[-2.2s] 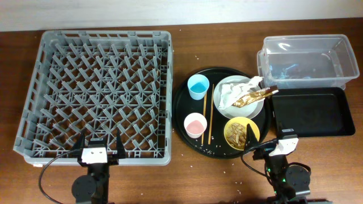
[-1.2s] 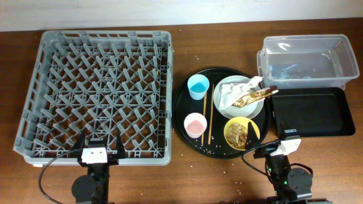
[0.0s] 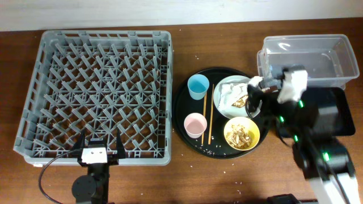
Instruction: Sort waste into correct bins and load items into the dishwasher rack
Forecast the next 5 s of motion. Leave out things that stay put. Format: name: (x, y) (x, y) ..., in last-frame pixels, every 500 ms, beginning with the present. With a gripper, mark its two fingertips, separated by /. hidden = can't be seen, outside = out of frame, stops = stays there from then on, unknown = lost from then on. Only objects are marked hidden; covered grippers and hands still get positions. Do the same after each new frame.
crumpled white napkin: (237, 92) (237, 92) (237, 92) (239, 84) (250, 56) (286, 58) (283, 65) stops
gold foil wrapper: (255, 97) (255, 97) (255, 97) (255, 93) (264, 68) (296, 63) hidden (294, 80) (294, 80) hidden hidden
yellow bowl: (242, 134) (242, 134) (242, 134) (242, 134) (242, 134) (242, 134) (242, 134) (242, 134) (242, 134) (276, 108) (272, 104)
food scraps: (238, 136) (238, 136) (238, 136) (238, 136) (238, 136) (238, 136) (238, 136) (238, 136) (239, 137) (276, 112) (284, 114)
robot's right gripper: (247, 85)/(278, 81) (236, 85)/(259, 97) (240, 88)/(253, 100) (242, 96)/(242, 96) (281, 48)/(281, 48) (292, 47)/(307, 61) (249, 80)/(266, 88) (219, 126)/(233, 125) (224, 136)/(225, 136) (259, 101)/(259, 101) (306, 98)/(306, 98)

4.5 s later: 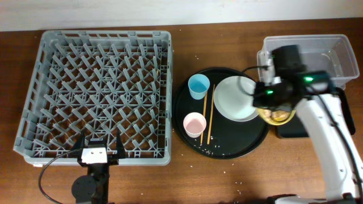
yellow bowl: (276, 108) (272, 104) (268, 101) (264, 98) (235, 138) stops
food scraps: (276, 112) (284, 114) (291, 117) (298, 119) stops
pink cup: (195, 124) (195, 124) (195, 124) (195, 124) (196, 126) (197, 126) (189, 104) (181, 82) (171, 67) (155, 76) (153, 69)
robot's left gripper: (85, 132)/(116, 130) (85, 132)/(116, 130) (85, 132)/(116, 130) (85, 132)/(116, 130) (84, 132)/(116, 130) (84, 132)/(116, 130) (86, 130)/(117, 128) (107, 81)/(130, 76) (149, 83)/(149, 68) (159, 84)/(158, 73) (155, 74)/(155, 68)
robot's right gripper: (259, 101)/(259, 101) (306, 98)/(306, 98) (305, 96)/(305, 96) (266, 96)/(266, 96) (219, 139)/(220, 139) (211, 108)/(225, 108) (209, 122)/(209, 122) (214, 82)/(214, 82) (179, 66)/(179, 66) (163, 76)/(163, 76) (173, 66)/(184, 67)

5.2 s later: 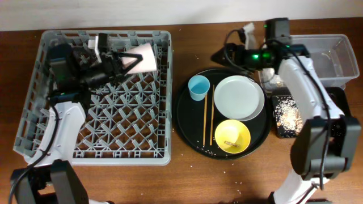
pink cup: (141, 59) (141, 105) (149, 124) (151, 128) stops
blue cup: (199, 88) (199, 88) (199, 88) (199, 88) (197, 87) (187, 73) (173, 53) (162, 61) (155, 80) (151, 95) (155, 100)
robot's left gripper: (141, 65)/(142, 59) (127, 103)/(146, 98) (139, 121)/(158, 121) (138, 122)/(162, 122) (140, 77)/(162, 72) (162, 75)/(180, 68) (168, 63)/(170, 61) (168, 62)/(168, 60) (140, 91)/(156, 89) (140, 97)/(160, 99) (159, 79)/(182, 83)
robot's right gripper: (212, 58)/(227, 65) (235, 64)/(258, 68) (235, 69)/(258, 73) (221, 67)/(242, 70) (207, 85)/(211, 86) (206, 57)/(206, 57) (181, 56)/(181, 56) (172, 59)/(176, 61) (211, 73)/(229, 79) (221, 73)/(242, 76) (239, 69)/(262, 72)

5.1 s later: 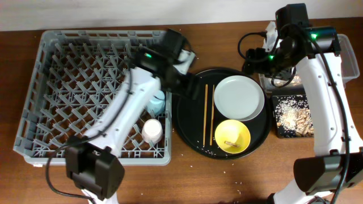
yellow bowl: (233, 137) (233, 137) (204, 99) (146, 51) (138, 44) (140, 46) (150, 50) (157, 62) stops
pale grey plate: (239, 98) (239, 98) (239, 98) (239, 98) (239, 98) (239, 98) (239, 98) (239, 98) (239, 98) (222, 87) (173, 53)
robot's left gripper: (174, 85)/(197, 91) (213, 123)/(225, 129) (191, 97)/(191, 97) (127, 50)/(127, 50) (130, 47)/(130, 47) (131, 49)/(131, 49) (142, 51)/(146, 51) (177, 57)/(196, 64) (210, 77)/(227, 80) (222, 83)/(233, 88) (224, 85)/(224, 85)
robot's right gripper: (243, 70)/(267, 73) (251, 66)/(278, 70) (250, 67)/(280, 71) (250, 67)/(280, 71) (250, 67)/(280, 71) (250, 67)/(280, 71) (250, 67)/(280, 71) (250, 67)/(280, 71) (270, 70)/(300, 80) (301, 72)/(329, 89) (301, 72)/(329, 89)

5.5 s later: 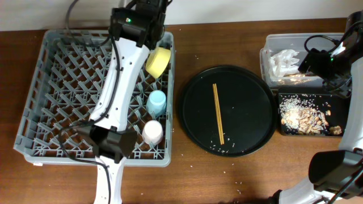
pale grey plate: (124, 20) (120, 41) hidden (129, 54) (129, 54) (129, 54) (129, 54) hidden (129, 54) stops
wooden chopstick: (217, 114) (217, 114) (217, 114) (217, 114) (218, 114) (211, 113) (196, 108) (153, 93) (133, 113) stops
robot's left gripper: (119, 19)/(119, 19) (110, 38)/(110, 38) (134, 44)/(156, 46) (192, 68)/(210, 72) (205, 100)/(218, 103) (208, 101)/(220, 104) (209, 96)/(209, 96) (137, 73)/(137, 73) (128, 82)/(143, 84) (208, 97)/(225, 102) (216, 107)/(223, 110)

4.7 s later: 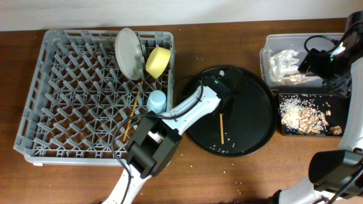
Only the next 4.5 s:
wooden chopstick: (221, 114) (214, 113) (170, 103) (135, 99) (137, 108) stops
robot's left gripper: (212, 102)/(228, 107) (218, 108)/(218, 108) (175, 50)/(175, 50) (136, 90)/(136, 90) (139, 66)/(152, 67) (136, 64)/(167, 66) (137, 64)/(167, 66) (137, 64)/(167, 65) (137, 64)/(167, 65) (133, 63)/(164, 65)
robot's right gripper: (300, 72)/(329, 89) (300, 72)/(329, 89) (301, 72)/(329, 89) (301, 72)/(329, 89) (301, 72)/(329, 89) (253, 82)/(284, 88) (287, 109)/(331, 102) (249, 120)/(280, 111) (245, 127)/(273, 121) (245, 127)/(273, 121)

